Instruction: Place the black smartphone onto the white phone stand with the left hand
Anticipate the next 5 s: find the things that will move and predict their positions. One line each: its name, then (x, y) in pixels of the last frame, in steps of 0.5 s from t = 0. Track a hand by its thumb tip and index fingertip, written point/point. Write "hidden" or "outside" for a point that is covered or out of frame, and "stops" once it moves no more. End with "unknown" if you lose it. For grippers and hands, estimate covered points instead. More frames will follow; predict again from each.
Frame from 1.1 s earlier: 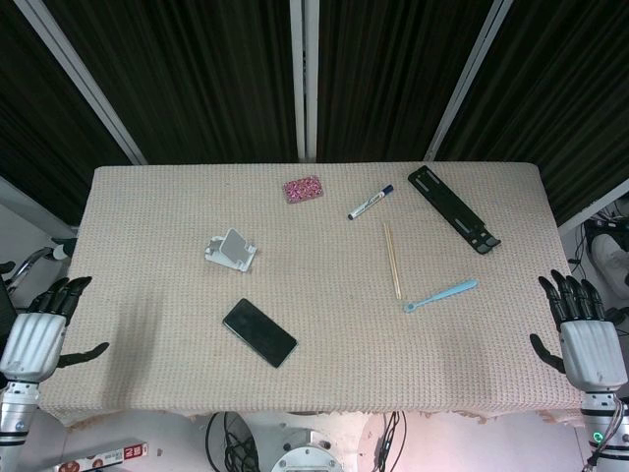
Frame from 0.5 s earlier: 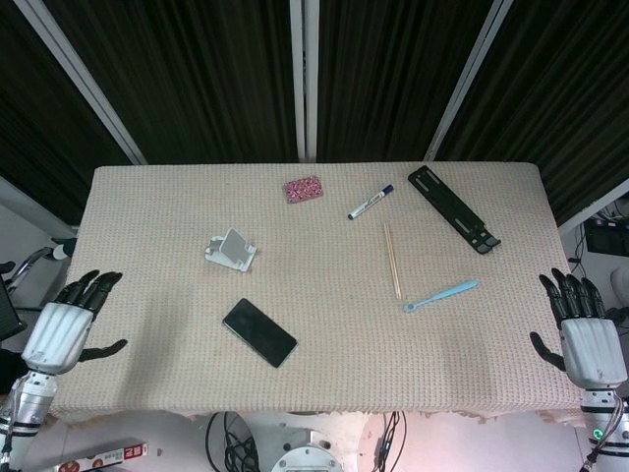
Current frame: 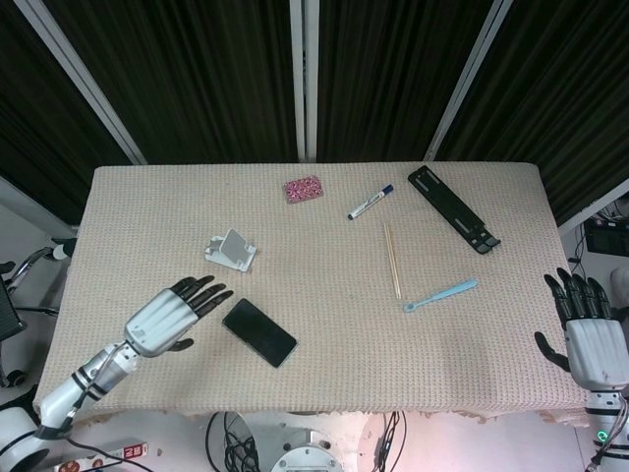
black smartphone: (260, 333) (260, 333) (260, 333) (260, 333) (260, 333) (260, 333) (259, 333) (258, 331) (245, 311) (213, 269) (192, 245)
left robot hand: (193, 341)/(233, 292) (226, 353)/(270, 312) (232, 349)/(277, 311) (235, 346)/(279, 312) (238, 345)/(277, 315) (239, 345)/(275, 317) (239, 345)/(273, 316) (239, 343)/(271, 313) (226, 325)/(257, 292) (194, 287)/(223, 247) (179, 261)/(206, 222)

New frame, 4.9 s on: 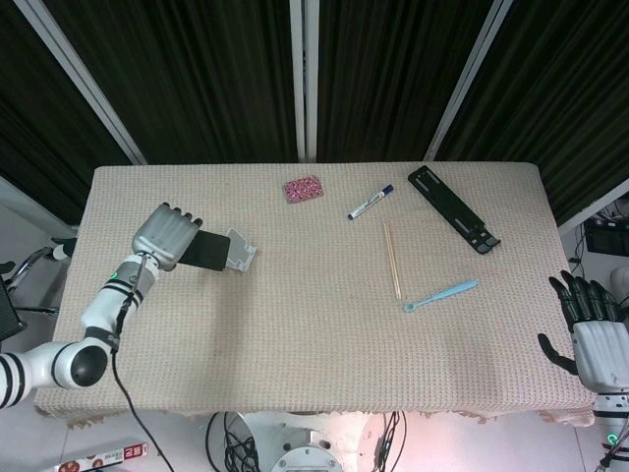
black smartphone: (190, 247) (202, 237) (206, 236) (216, 235) (221, 235) (228, 235) stops
left robot hand: (176, 264)/(201, 222) (193, 252)/(222, 220) (199, 252)/(226, 219) (207, 254)/(233, 218) (211, 258)/(239, 218) (218, 258)/(246, 218) (219, 260)/(246, 220) (221, 261)/(249, 222) (224, 262)/(259, 226) (224, 260)/(264, 229) (226, 257)/(263, 227)
right robot hand: (540, 334)/(549, 277) (545, 332)/(557, 276) (547, 331)/(557, 276) (551, 331)/(560, 277) (555, 331)/(564, 278) stops

